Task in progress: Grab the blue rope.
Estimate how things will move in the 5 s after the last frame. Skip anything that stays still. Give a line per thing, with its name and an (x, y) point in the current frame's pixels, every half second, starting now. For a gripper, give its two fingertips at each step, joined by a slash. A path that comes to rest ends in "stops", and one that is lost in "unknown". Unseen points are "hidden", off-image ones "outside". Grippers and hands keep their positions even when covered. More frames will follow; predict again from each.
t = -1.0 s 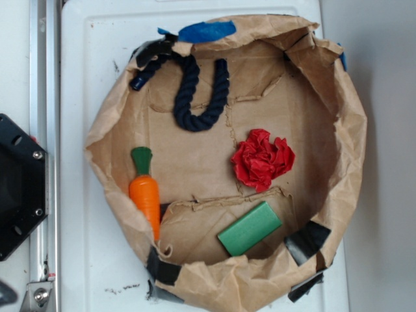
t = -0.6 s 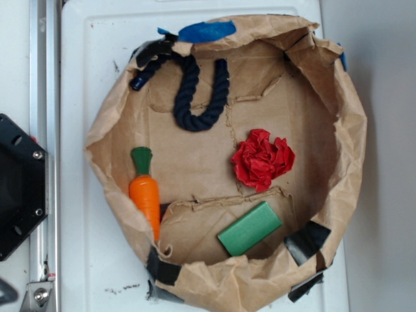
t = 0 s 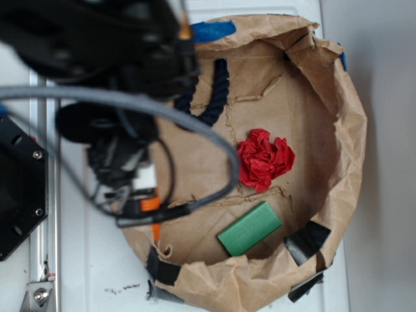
robot's right gripper: (124, 87)/(132, 182) (201, 82)/(189, 162) (213, 97)/(193, 168) (214, 97)/(194, 167) (240, 93)/(220, 150) (247, 129)/(224, 185) (233, 137)/(218, 198) (226, 134)/(215, 194) (228, 125)/(213, 183) (228, 127)/(214, 185) (207, 125)/(201, 185)

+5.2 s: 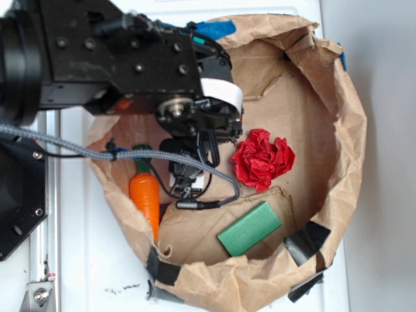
dark blue rope: hidden hidden hidden hidden hidden hidden hidden (188, 90) (187, 88) (214, 80) (235, 95)
orange toy carrot: (145, 192) (145, 192) (145, 192) (145, 192) (145, 192) (146, 188) (146, 184) (147, 181) stops
robot's right gripper: (204, 121)/(199, 181) (199, 111)/(195, 171) (204, 117)/(198, 173) (207, 110)/(201, 165) (208, 106)/(202, 161) (215, 107)/(208, 160) (218, 116)/(214, 153) (217, 123)/(214, 147) (211, 127)/(207, 152) (239, 114)/(235, 144) (255, 141)/(251, 173)

